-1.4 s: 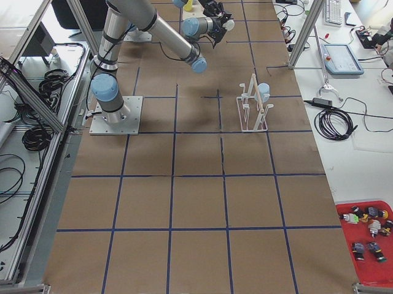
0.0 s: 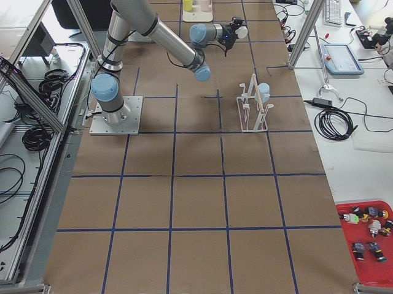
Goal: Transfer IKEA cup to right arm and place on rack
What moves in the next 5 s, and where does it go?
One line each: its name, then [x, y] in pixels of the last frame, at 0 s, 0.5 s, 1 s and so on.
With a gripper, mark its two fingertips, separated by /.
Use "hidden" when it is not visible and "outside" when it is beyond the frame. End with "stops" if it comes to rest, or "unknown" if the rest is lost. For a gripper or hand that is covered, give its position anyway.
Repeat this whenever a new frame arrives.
white IKEA cup: [241, 32] [251, 44] [260, 55] [270, 66] [272, 75] [274, 84] [276, 93] [274, 100] [271, 106] [268, 111] [268, 111]
robot's right gripper: [246, 26]/[240, 37] [255, 32]/[253, 46] [263, 42]/[266, 54] [272, 61]/[277, 71] [278, 79]/[283, 89] [280, 86]/[286, 97] [279, 90]/[285, 100] [277, 92]/[282, 103] [274, 93]/[280, 106] [274, 91]/[281, 106] [275, 84]/[281, 100]

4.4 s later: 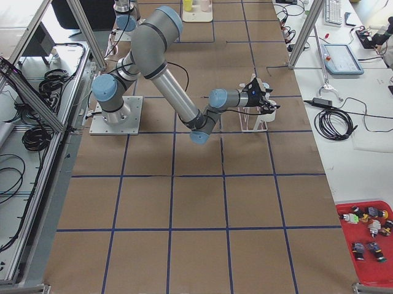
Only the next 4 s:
robot's right gripper: [273, 91]/[280, 106] [275, 85]/[281, 101] [271, 75]/[276, 92] [252, 61]/[255, 77] [229, 48]/[232, 63] [208, 50]/[210, 63] [200, 48]/[203, 60] [198, 44]/[201, 56] [197, 44]/[200, 56]

